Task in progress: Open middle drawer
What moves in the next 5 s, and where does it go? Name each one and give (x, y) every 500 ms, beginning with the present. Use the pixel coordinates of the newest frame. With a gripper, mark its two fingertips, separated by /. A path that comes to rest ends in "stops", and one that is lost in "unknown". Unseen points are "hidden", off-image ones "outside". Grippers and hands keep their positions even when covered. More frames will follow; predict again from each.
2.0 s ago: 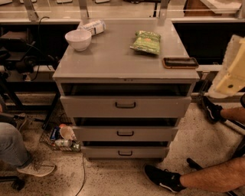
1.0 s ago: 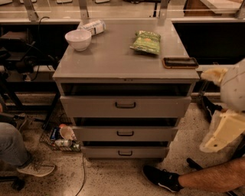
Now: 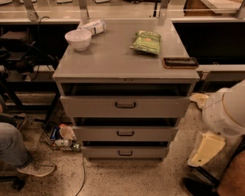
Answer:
robot gripper: (191, 98)/(190, 163) (179, 117)/(177, 177) (174, 123)/(171, 180) (167, 120)/(165, 173) (161, 118)/(158, 166) (156, 116)/(154, 161) (155, 118)/(154, 160) (155, 124)/(154, 162) (151, 127)/(151, 163) (147, 125)/(146, 159) (144, 122)/(142, 155)

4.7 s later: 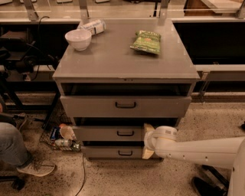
grey drawer with black handle: (125, 129) (125, 129) (125, 131) (126, 133) (126, 135) (125, 138) (125, 145) (125, 146) (126, 147) (125, 149) (126, 150)
robot gripper: (145, 124)/(144, 158) (144, 123)/(142, 153) (144, 127)/(143, 148) (146, 131)/(145, 145) (147, 134)/(147, 146) (149, 140)/(149, 151) (152, 153)/(151, 164) (152, 156)/(151, 166) (153, 158)/(152, 169) (156, 160)/(155, 171) (157, 162)/(155, 173)

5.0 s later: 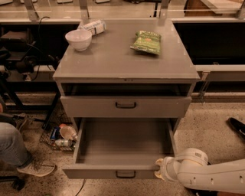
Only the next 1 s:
robot gripper: (157, 162)/(155, 173) (157, 161)/(155, 175) (157, 159)/(155, 183)

